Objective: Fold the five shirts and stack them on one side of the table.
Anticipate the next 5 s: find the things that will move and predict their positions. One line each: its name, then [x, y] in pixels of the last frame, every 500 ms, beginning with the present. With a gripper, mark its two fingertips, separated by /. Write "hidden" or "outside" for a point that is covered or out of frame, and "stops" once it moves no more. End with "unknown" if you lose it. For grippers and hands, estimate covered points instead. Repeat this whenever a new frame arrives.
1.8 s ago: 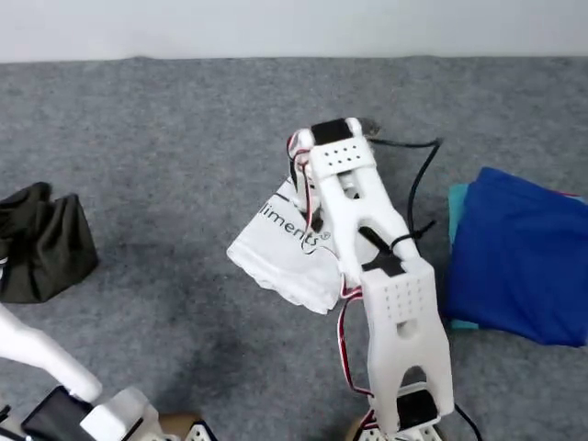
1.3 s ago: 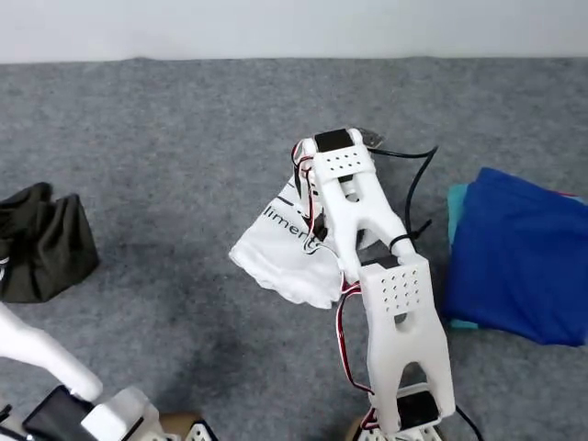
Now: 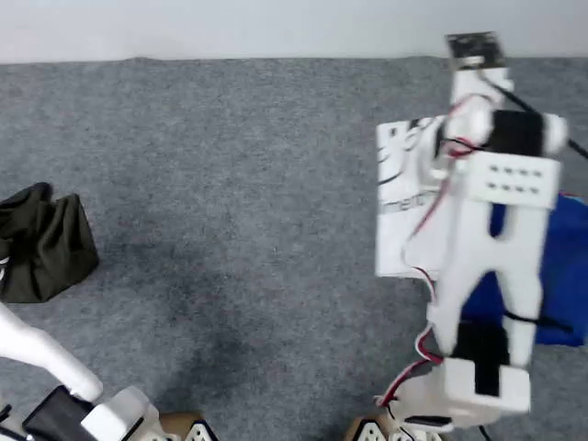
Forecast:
white printed shirt: [444, 198] [510, 220] [513, 231] [516, 241] [518, 248] stops
dark olive shirt: [40, 245] [40, 245] [40, 245] [40, 245] [40, 245] [40, 245] [40, 245] [40, 245] [40, 245] [40, 243] [83, 236]
left gripper: outside outside outside outside [15, 241]/[0, 246] [15, 241]/[0, 246] [15, 241]/[0, 246] [26, 247]/[1, 250] [56, 255]/[16, 254] [84, 247]/[58, 245] [206, 178]/[189, 180]
right gripper: [441, 182]/[454, 183] [517, 204]/[530, 208] [513, 210]/[527, 214] [509, 216]/[523, 220] [500, 220]/[521, 225] [523, 232]/[547, 241] [560, 237]/[583, 248] [513, 240]/[546, 250] [461, 279]/[499, 284] [456, 291]/[496, 294] [457, 293]/[498, 295]

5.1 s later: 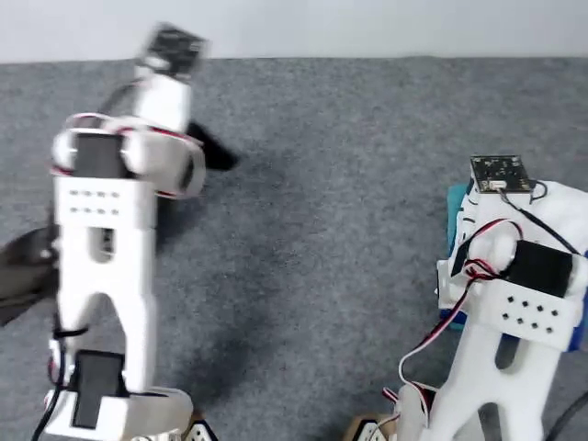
dark olive shirt: [94, 234] [178, 257] [185, 261] [188, 264] [194, 263] [209, 260] [226, 259] [248, 264] [254, 265] [251, 264] [249, 263]
left gripper: [235, 163]/[219, 165] [336, 268]/[323, 273] [278, 224]/[249, 225] [191, 202]/[147, 203] [118, 211]/[72, 213] [129, 214]/[102, 214] [154, 223]/[139, 219] [234, 253]/[202, 242] [219, 273]/[177, 263] [139, 286]/[93, 283] [76, 297]/[26, 299]
right gripper: [458, 293]/[498, 295] [458, 293]/[498, 295] [458, 293]/[498, 295] [452, 292]/[492, 293] [440, 291]/[481, 289] [434, 289]/[474, 287] [432, 289]/[473, 287] [448, 291]/[488, 291] [401, 272]/[438, 268] [312, 241]/[343, 228] [239, 222]/[263, 204]

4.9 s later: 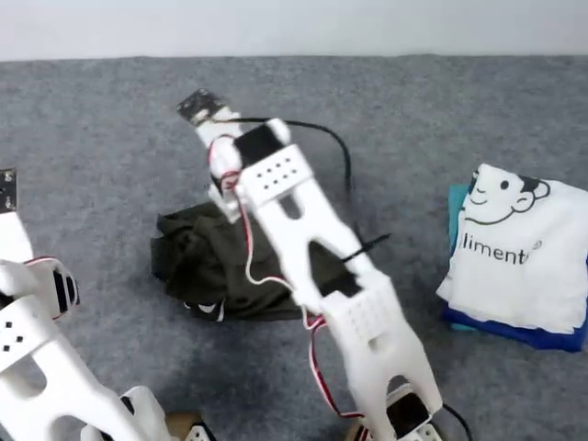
dark olive shirt: [249, 263] [249, 264] [254, 247] [255, 246] [256, 245] [256, 245] [257, 245] [258, 243] [260, 242] stops
left gripper: [75, 297]/[26, 299] [77, 297]/[28, 300] [77, 297]/[28, 300] [95, 296]/[47, 299] [107, 296]/[61, 299] [107, 296]/[61, 299] [108, 296]/[61, 299] [110, 299]/[62, 301] stops
right gripper: [241, 216]/[267, 196] [231, 246]/[244, 235] [247, 199]/[258, 191] [261, 207]/[282, 193] [268, 217]/[294, 200] [261, 231]/[284, 216] [272, 220]/[291, 208] [277, 220]/[294, 209] [283, 220]/[297, 209] [296, 212]/[313, 200] [290, 211]/[311, 196]

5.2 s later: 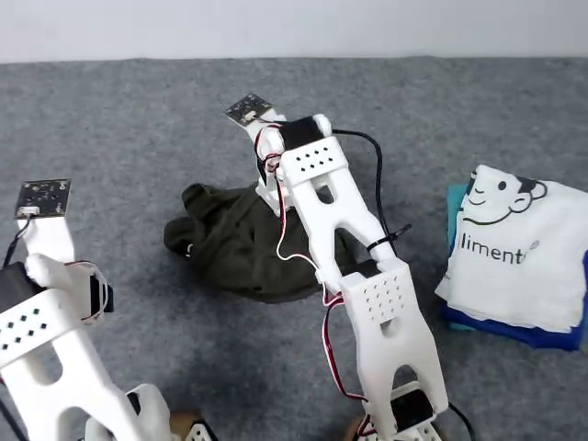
dark olive shirt: [263, 242] [263, 242] [263, 242] [263, 242] [263, 242] [263, 242] [263, 242] [274, 225] [295, 206] [302, 215] [302, 215]
left gripper: [112, 301]/[64, 302] [112, 301]/[64, 302] [116, 295]/[68, 296] [119, 291]/[71, 292] stops
right gripper: [282, 213]/[304, 198] [284, 223]/[302, 210] [295, 213]/[313, 200] [302, 206]/[320, 193] [295, 212]/[312, 200] [295, 207]/[314, 194] [293, 212]/[310, 200] [307, 197]/[319, 189] [334, 177]/[350, 167] [335, 196]/[360, 182] [340, 195]/[361, 183]

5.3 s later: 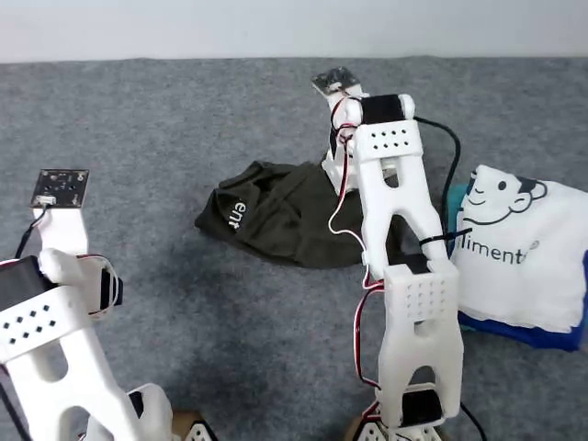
dark olive shirt: [302, 215] [302, 215] [302, 215] [302, 215] [302, 215] [303, 214] [308, 209] [311, 213] [313, 224] [316, 226] [319, 227]
left gripper: [121, 294]/[73, 295] [123, 296]/[75, 296] [124, 296]/[76, 296] [124, 295]/[76, 295] [124, 295]/[76, 295] [124, 295]/[76, 295] [124, 295]/[76, 295] [131, 293]/[84, 292] [180, 282]/[136, 274] [246, 261]/[209, 247] [283, 244]/[258, 230]
right gripper: [343, 194]/[361, 184] [346, 186]/[366, 175] [349, 182]/[370, 170] [349, 194]/[373, 182] [349, 203]/[370, 192] [354, 202]/[367, 195] [362, 184]/[374, 176] [362, 186]/[374, 178] [362, 204]/[374, 196] [370, 206]/[382, 199] [375, 205]/[387, 197]

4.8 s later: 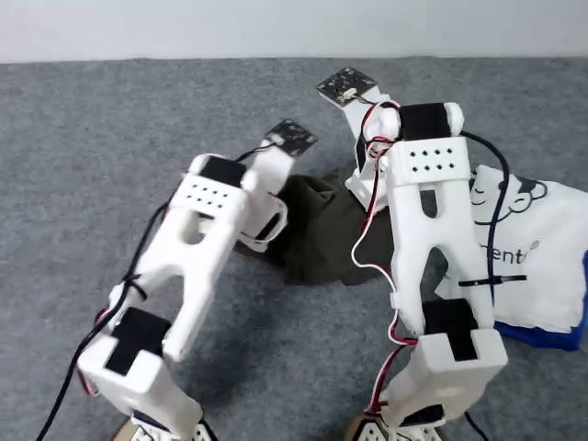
dark olive shirt: [318, 227] [320, 227] [322, 220] [302, 221] [253, 236] [220, 251] [224, 252] [223, 253] [224, 253] [225, 252] [225, 234]
left gripper: [276, 243]/[246, 229] [294, 244]/[276, 232] [270, 231]/[258, 223] [195, 226]/[185, 224] [98, 243]/[86, 245] [67, 259]/[56, 263] [82, 255]/[71, 258] [78, 260]/[67, 263] [81, 264]/[70, 268] [86, 271]/[75, 275] [88, 252]/[77, 256]
right gripper: [374, 206]/[386, 198] [378, 203]/[390, 196] [390, 200]/[402, 193] [394, 200]/[407, 193] [391, 200]/[413, 190] [365, 202]/[397, 186] [307, 218]/[337, 199] [272, 247]/[297, 230] [273, 248]/[291, 234] [277, 234]/[289, 225] [305, 187]/[317, 178]

